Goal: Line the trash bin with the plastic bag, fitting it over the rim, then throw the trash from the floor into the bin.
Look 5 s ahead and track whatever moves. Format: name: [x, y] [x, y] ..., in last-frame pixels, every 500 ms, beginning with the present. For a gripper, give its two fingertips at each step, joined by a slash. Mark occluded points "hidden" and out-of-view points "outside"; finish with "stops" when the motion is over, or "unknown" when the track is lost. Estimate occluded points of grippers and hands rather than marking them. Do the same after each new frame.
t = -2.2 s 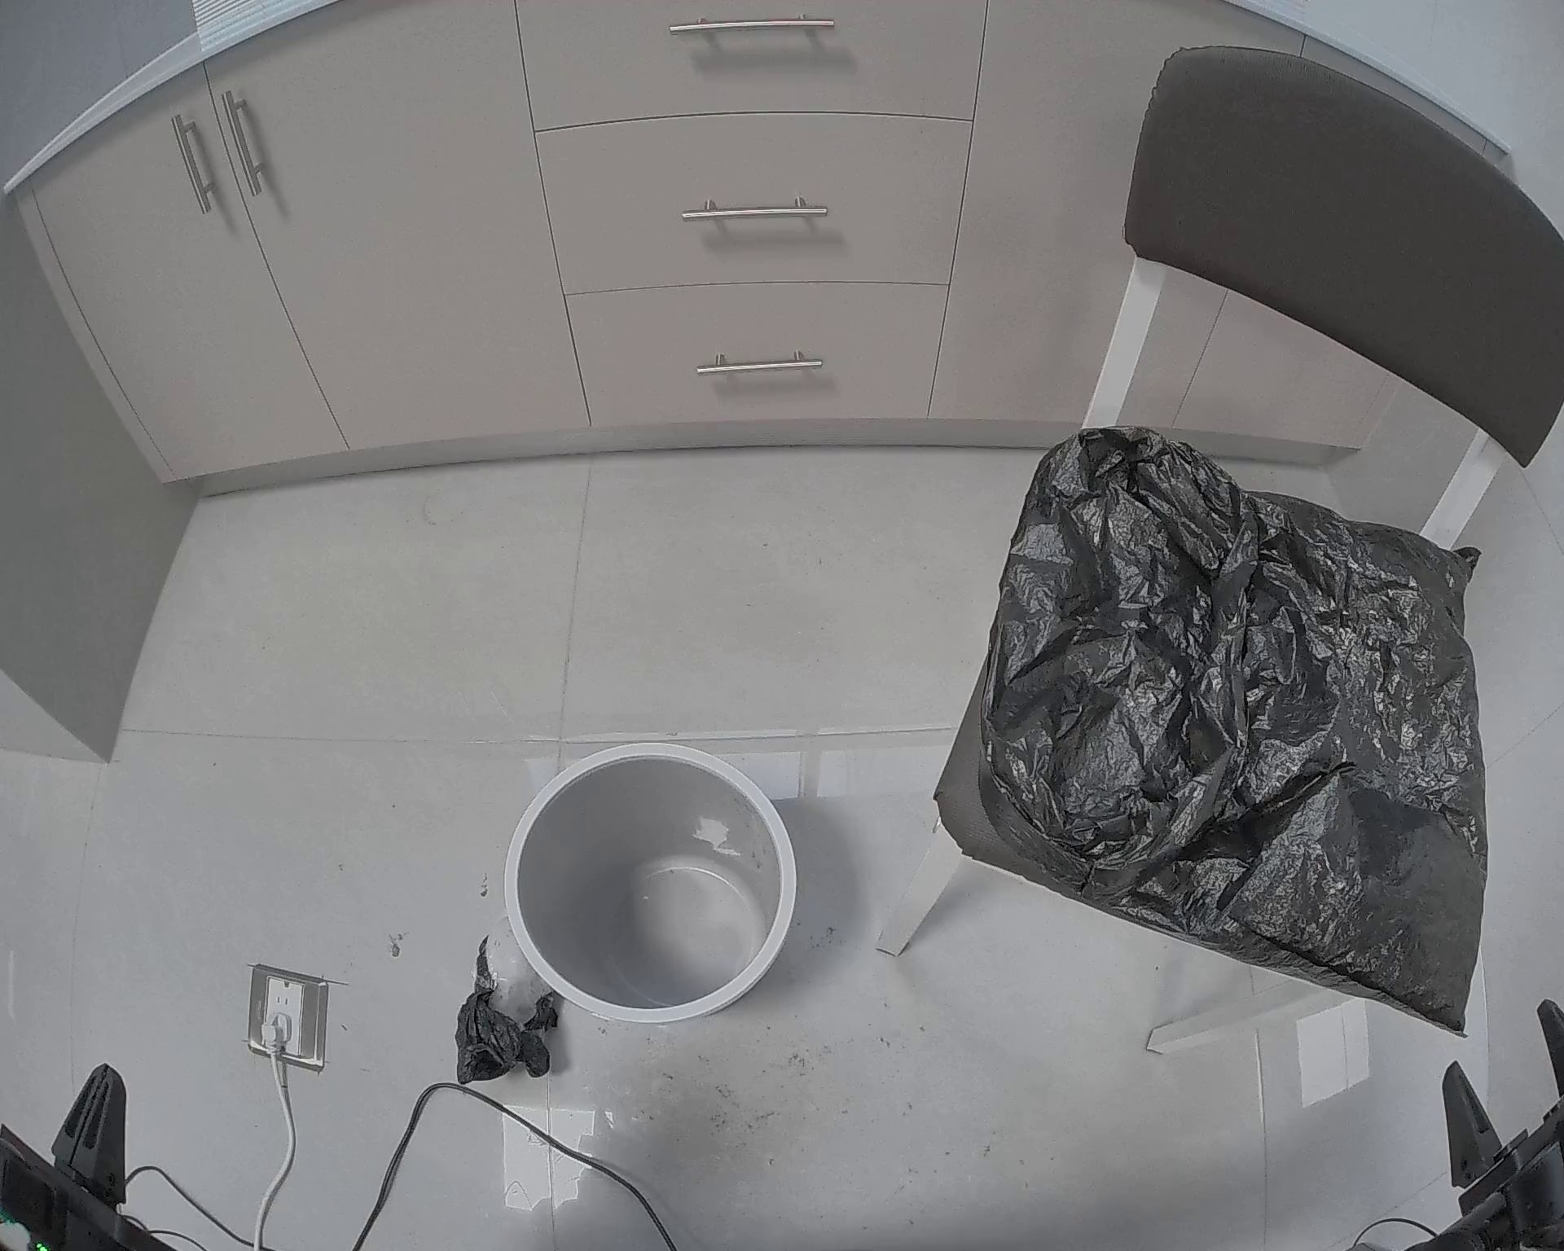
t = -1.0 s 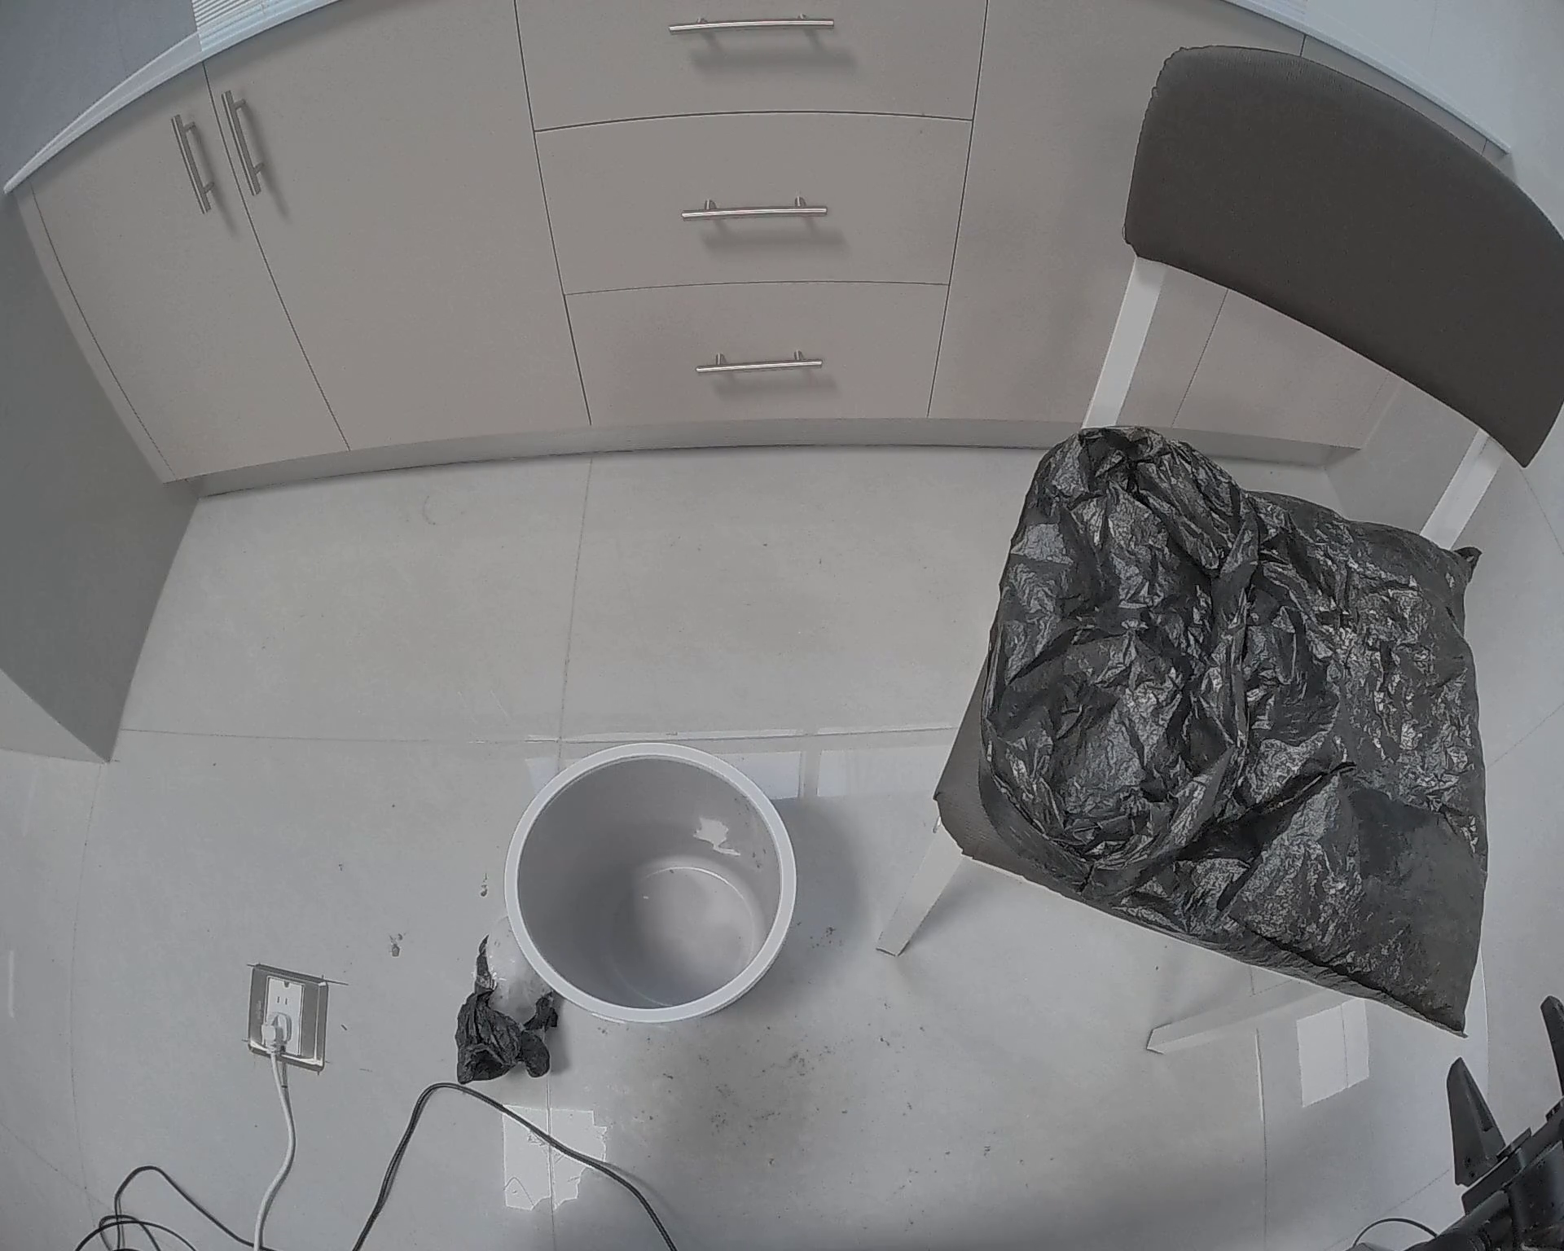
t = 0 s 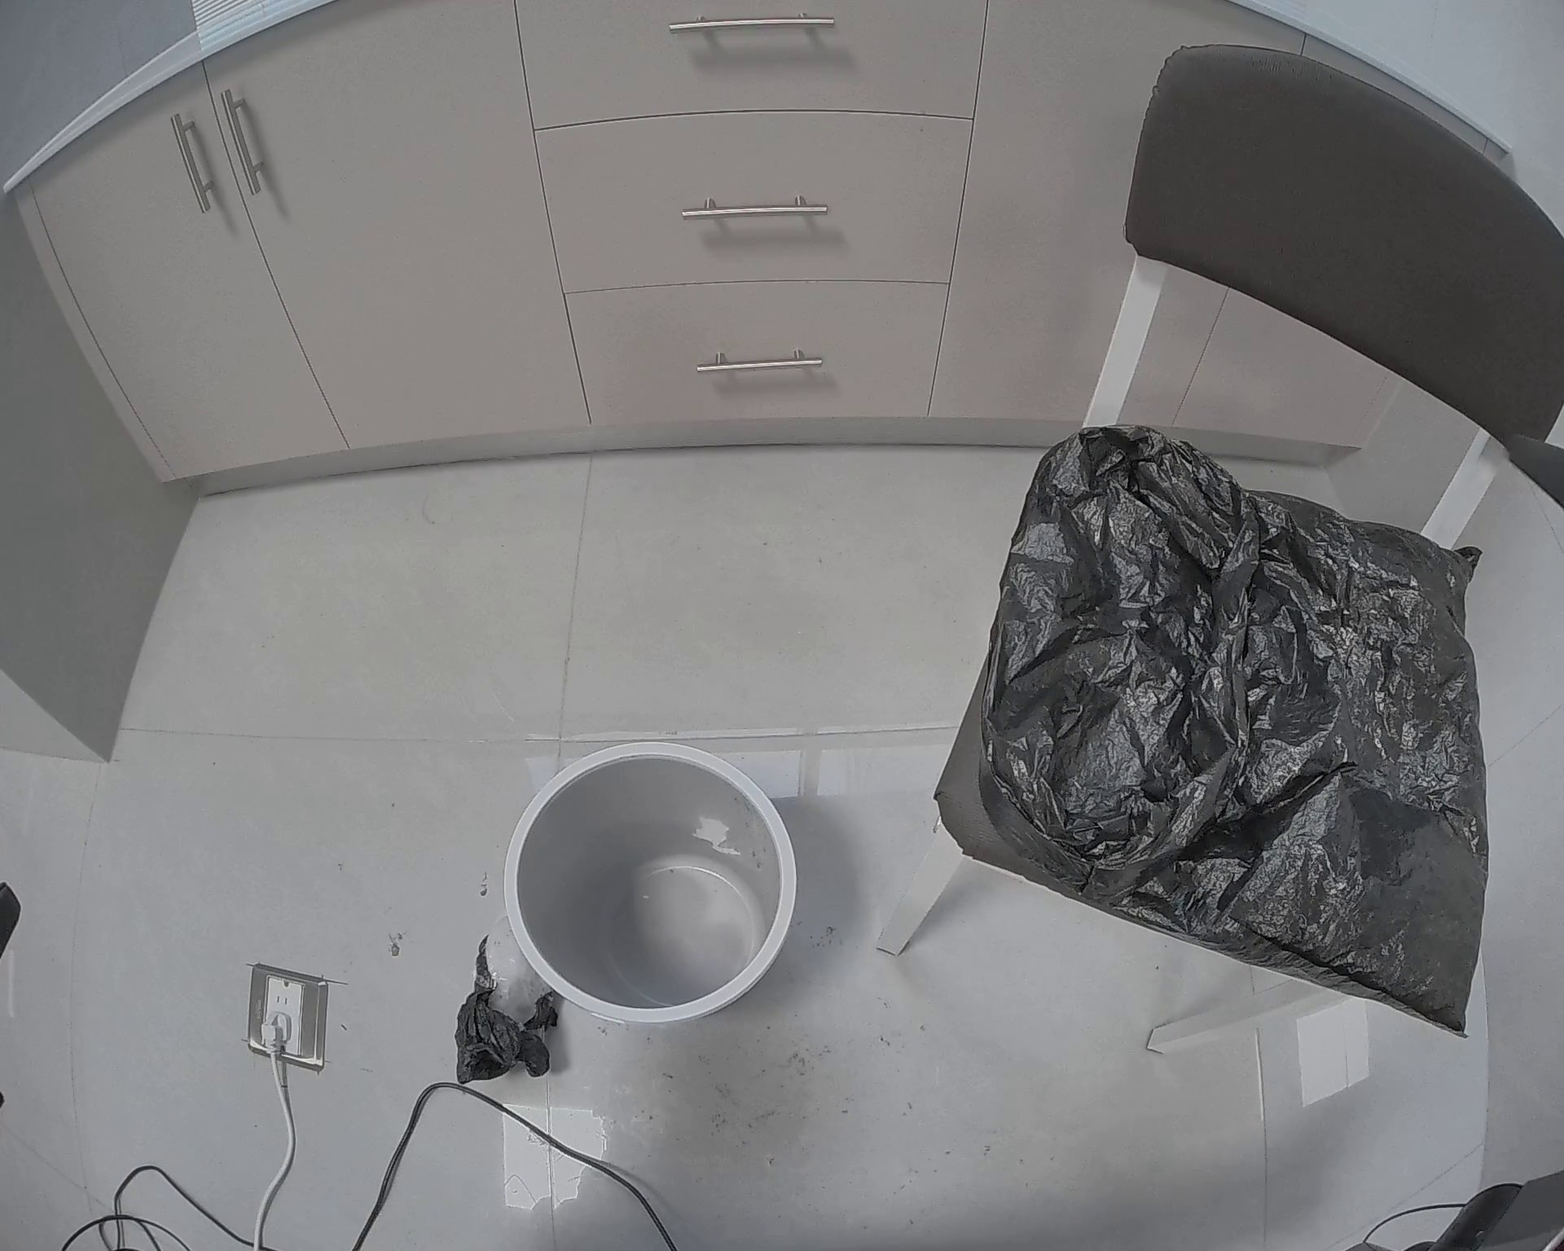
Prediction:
black plastic bag: [1234, 716] [1234, 716] [1234, 716] [1234, 716] [1234, 716] [1236, 710] [1246, 677] [1257, 709] [1270, 820] [1291, 861] [1284, 850]
robot's left gripper: [15, 898]/[18, 898] [76, 858]/[79, 858] [122, 865]/[126, 865] [138, 850]/[142, 849] [146, 853]/[150, 852] [142, 841]/[146, 840] [133, 820]/[137, 820] [149, 799]/[152, 798] [308, 808]/[311, 806] [536, 760]/[539, 756] [627, 768]/[630, 763]
robot's right gripper: [1506, 440]/outside [1116, 576]/[1233, 678] [1159, 693]/[1270, 789] [1103, 755]/[1216, 846] [1059, 786]/[1180, 868] [1129, 817]/[1134, 821] [1212, 720]/[1218, 723] [1197, 623]/[1199, 629] [1363, 695]/[1358, 697] [1393, 694]/[1386, 694] [1431, 680]/[1421, 679]

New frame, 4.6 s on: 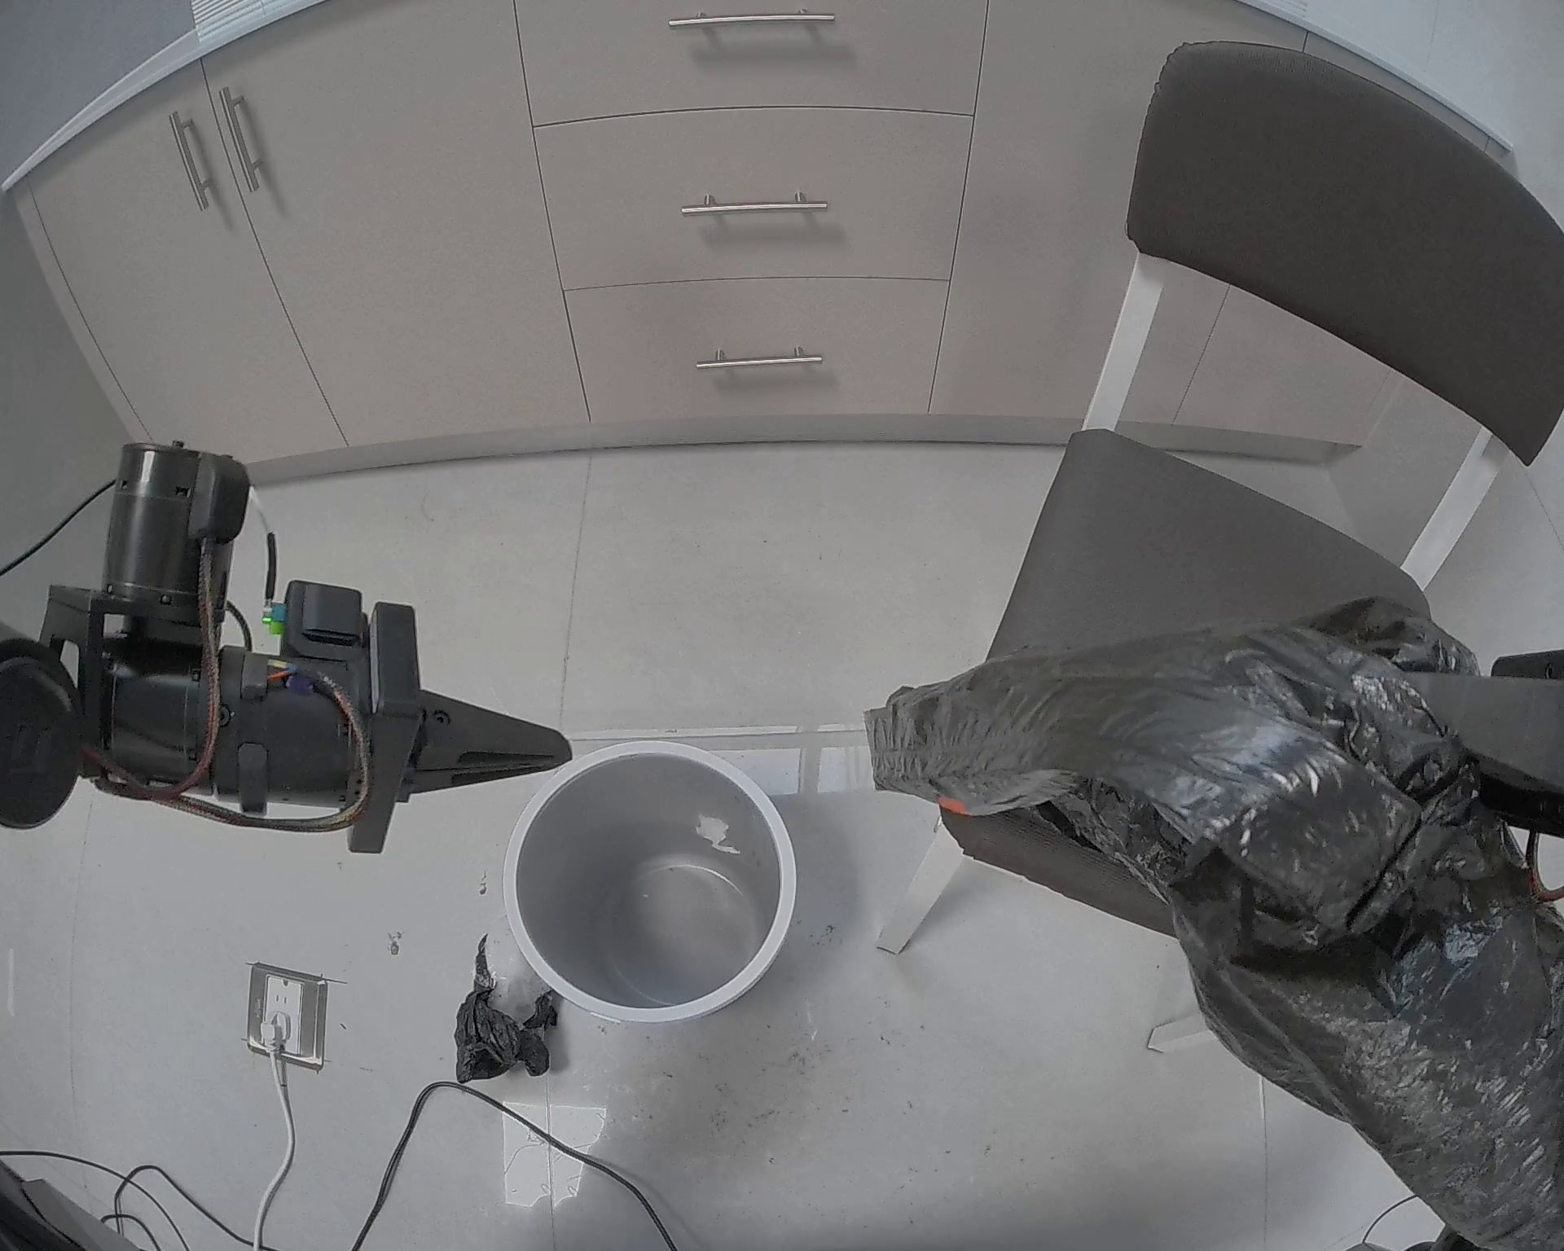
black plastic bag: [1295, 865] [1281, 847] [1268, 798] [1268, 802] [1267, 811] [1267, 815] [1268, 819] [1266, 815] [1249, 807] [1036, 765] [801, 743]
robot's left gripper: [563, 758]/[566, 753] [642, 784]/[644, 778] [705, 821]/[709, 816] [684, 820]/[767, 702] [765, 742]/[841, 605] [829, 795]/[917, 661] [858, 830]/[952, 700] [879, 818]/[936, 742] [909, 782]/[914, 776] [708, 568]/[711, 559] [495, 590]/[497, 580]
robot's right gripper: [1397, 691]/[1389, 691] [1441, 662]/[1430, 661] [1476, 520]/[1463, 521] [1505, 543]/[1490, 543] [1512, 569]/[1496, 568] [1500, 574]/[1484, 573] [1493, 586]/[1478, 585] [1491, 581]/[1476, 579] [1452, 570]/[1439, 569] [1183, 567]/[1183, 565] [1022, 502]/[1027, 502]

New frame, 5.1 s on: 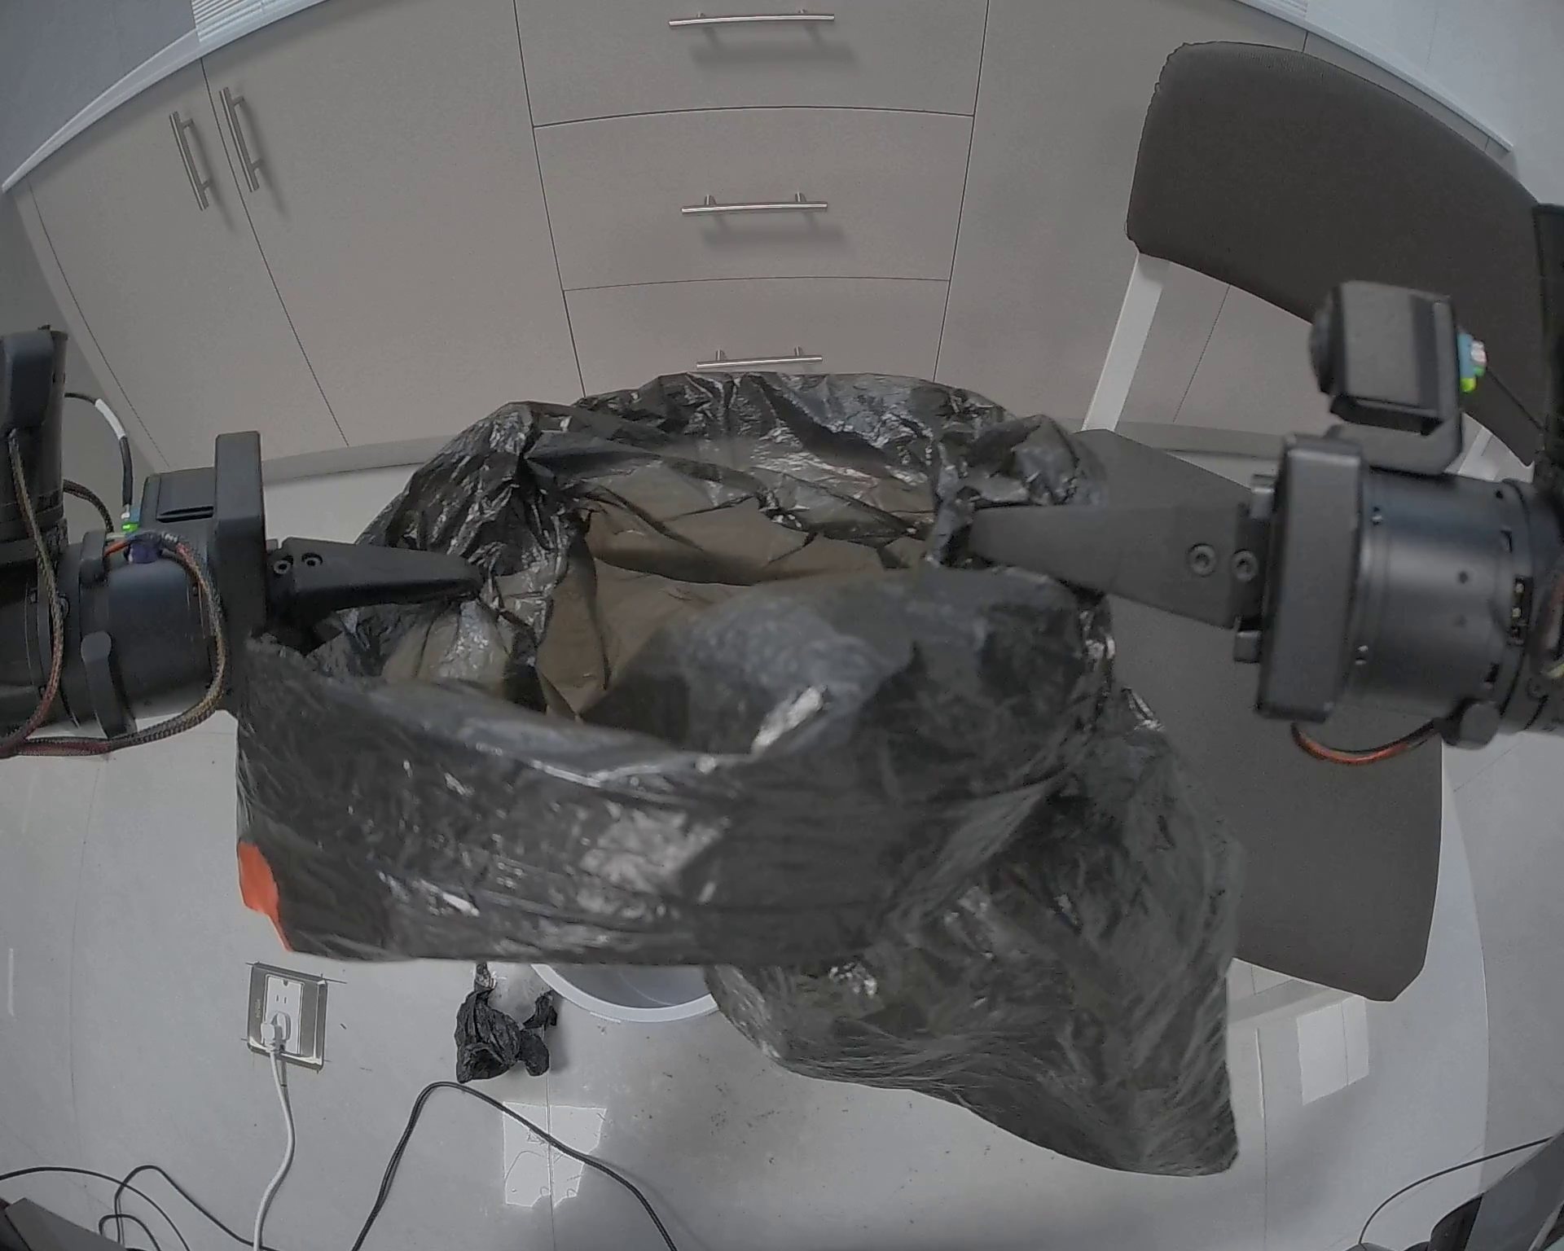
black plastic bag: [755, 740] [690, 746] [648, 770] [613, 821] [603, 799] [609, 790] [609, 795] [614, 805] [637, 808] stops
robot's left gripper: [470, 591]/[472, 582] [393, 589]/[394, 580] [446, 632]/[448, 625] [462, 668]/[464, 662] [431, 657]/[433, 651] [445, 656]/[446, 650] [457, 663]/[458, 658] [461, 675]/[463, 670] stops
robot's right gripper: [975, 525]/[981, 525] [748, 555]/[756, 555] [645, 622]/[653, 621] [572, 666]/[579, 665] [562, 656]/[569, 655] [583, 630]/[590, 629] [590, 637]/[596, 635] [563, 672]/[623, 653] [553, 714]/[702, 666] [673, 901]/[816, 833] [650, 878]/[785, 822]

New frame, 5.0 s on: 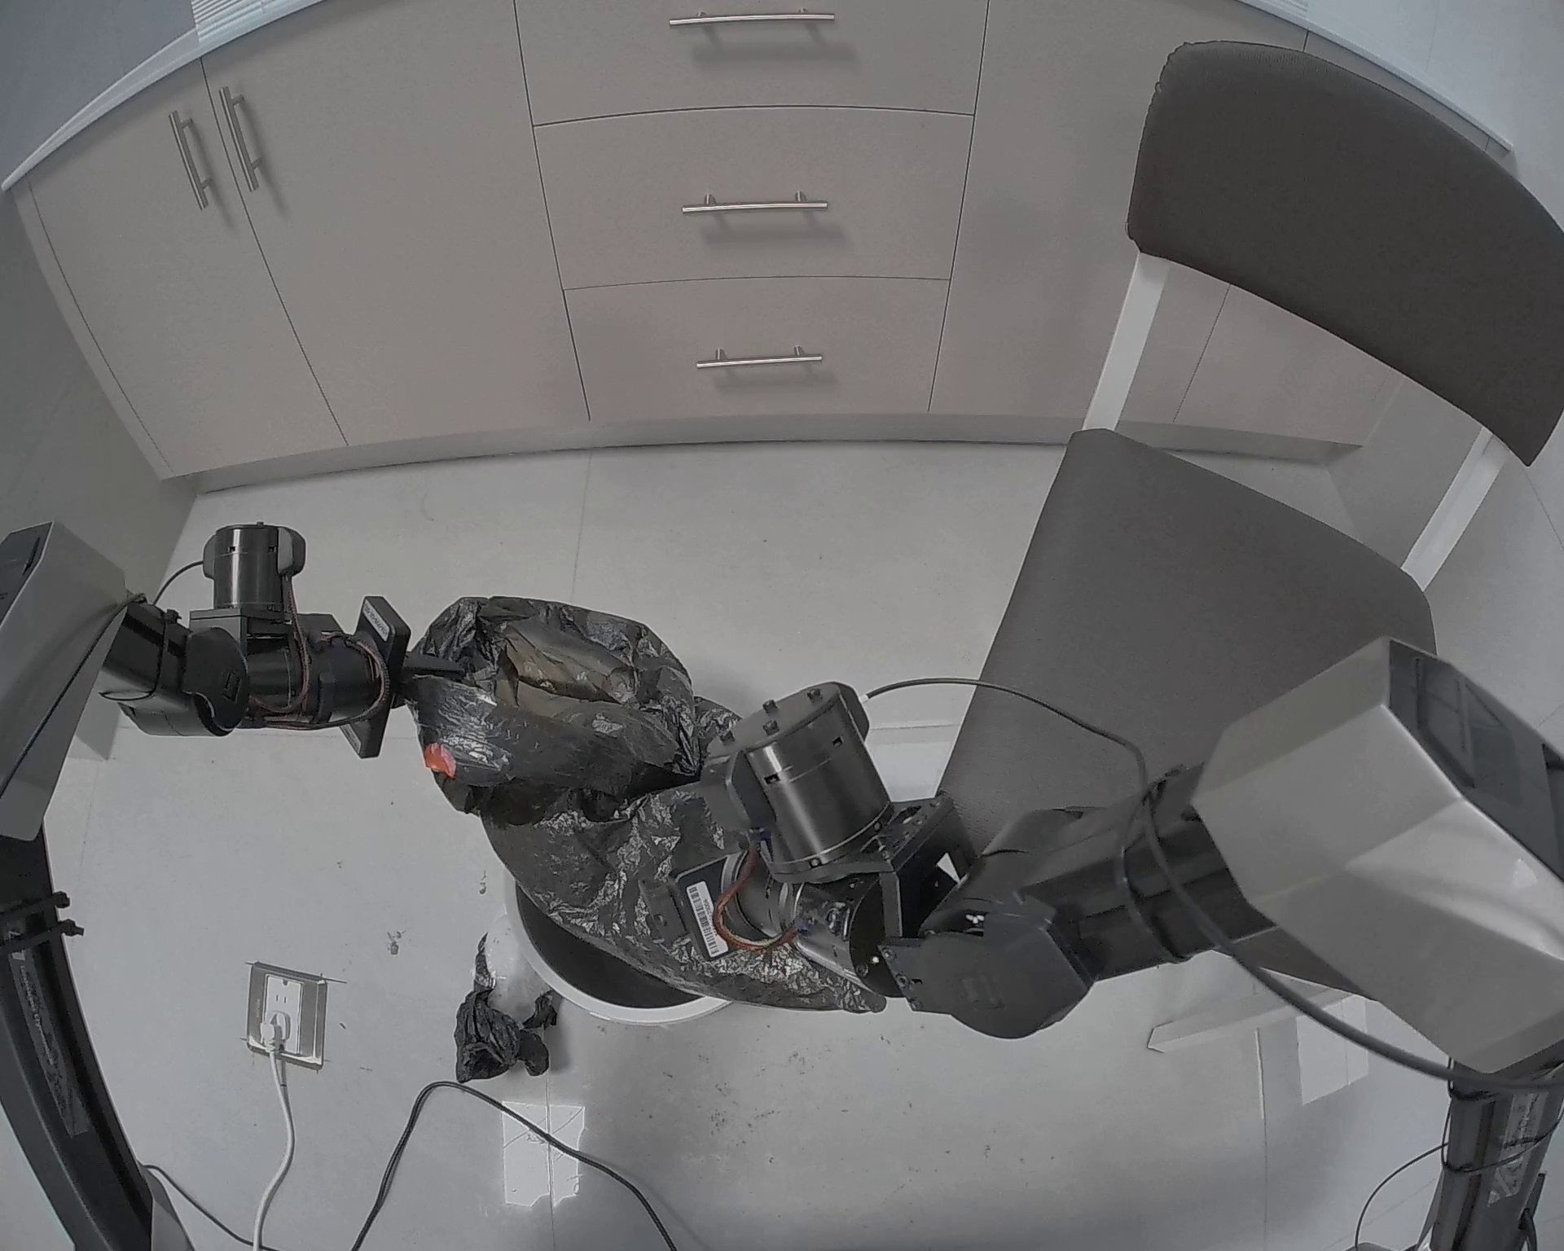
black plastic bag: [635, 806] [635, 799] [633, 799] [633, 797] [633, 799] [631, 799] [629, 800] [621, 803] [600, 799] stops
robot's right gripper: [650, 878]/[785, 822] [691, 902]/[818, 848] [723, 894]/[804, 859] [732, 853]/[739, 850] [768, 872]/[782, 867] [746, 911]/[877, 860] [753, 940]/[878, 890] [781, 953]/[789, 949] [711, 918]/[717, 916] [646, 896]/[652, 894] [665, 928]/[670, 927]

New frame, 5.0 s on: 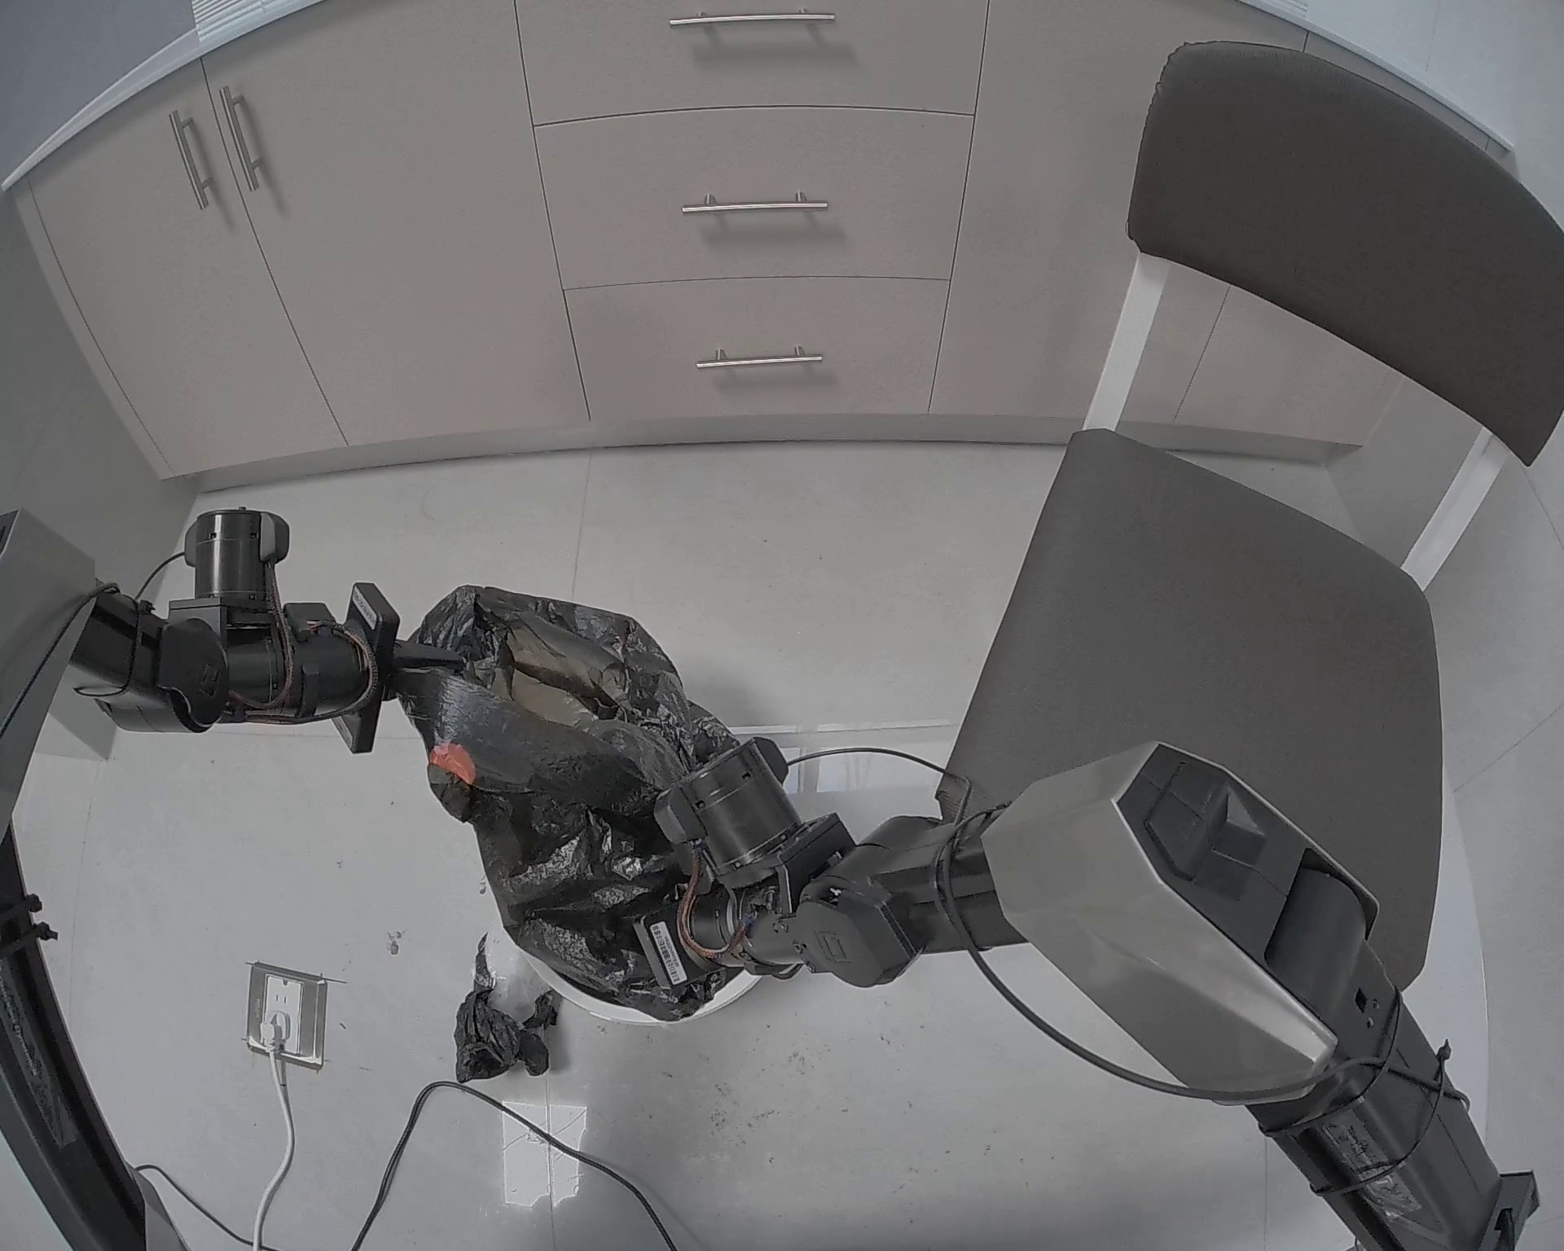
black plastic bag: [591, 797] [596, 794] [604, 792] [611, 801] [614, 806] stops
round light grey trash bin: [650, 882] [650, 882] [662, 889] [677, 897] stops
robot's right gripper: [665, 928]/[670, 927] [682, 919]/[687, 917] [694, 942]/[730, 928] [609, 915]/[719, 873] [558, 911]/[680, 859] [580, 857]/[704, 814] [606, 879]/[721, 841] [643, 941]/[750, 911] [595, 897]/[718, 868] [598, 837]/[739, 811] [729, 785]/[862, 786]

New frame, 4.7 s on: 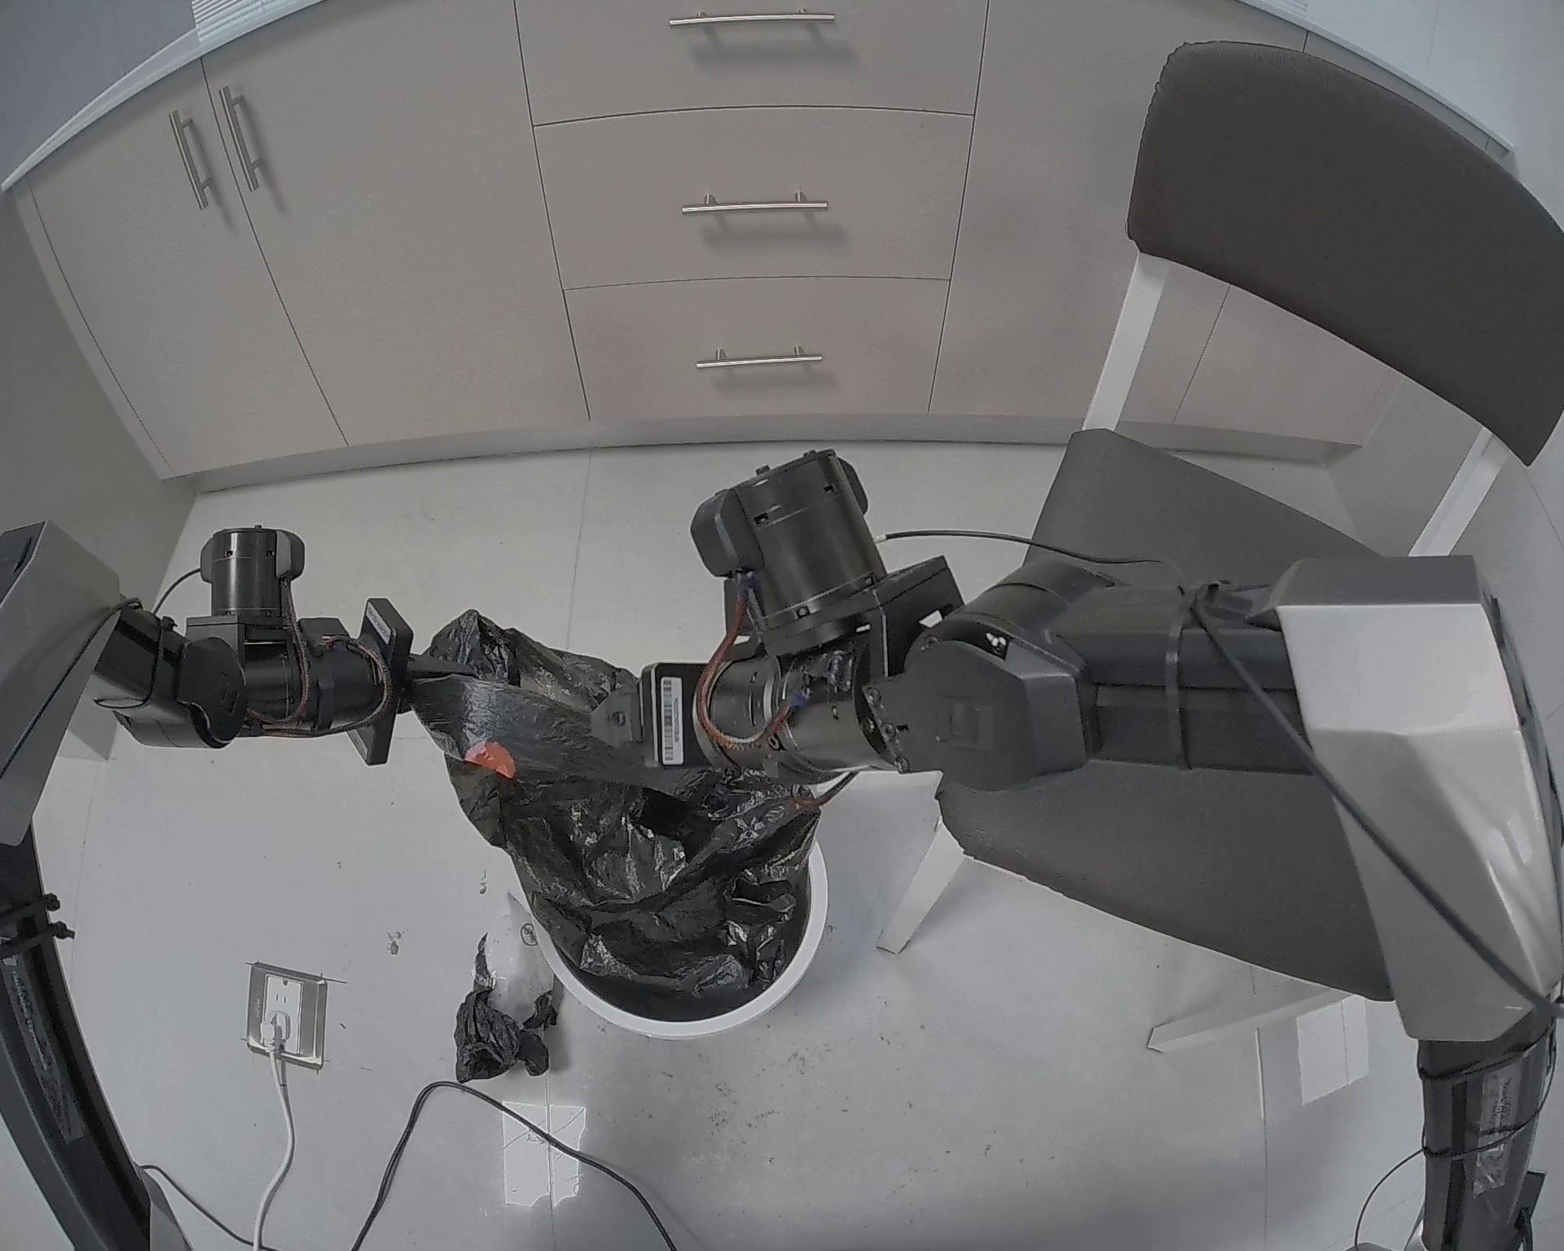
black plastic bag: [626, 806] [626, 808] [625, 809] [624, 810] [623, 811] [623, 831] [613, 850] [599, 870] [600, 881] stops
robot's left gripper: [471, 683]/[472, 678] [478, 683]/[480, 678] [480, 685]/[481, 680] [479, 685]/[480, 680] [500, 687]/[501, 682] [529, 799]/[531, 796] [502, 866]/[504, 864] [482, 910]/[485, 908] [493, 927]/[496, 925] [511, 945]/[514, 943] [518, 948]/[521, 946]
robot's right gripper: [602, 720]/[747, 718] [759, 816]/[886, 817] [728, 864]/[862, 849] [708, 875]/[841, 834] [721, 903]/[847, 855] [770, 955]/[892, 895] [738, 918]/[869, 862] [673, 908]/[800, 852] [661, 879]/[787, 823] [670, 909]/[788, 856] [652, 941]/[769, 885]

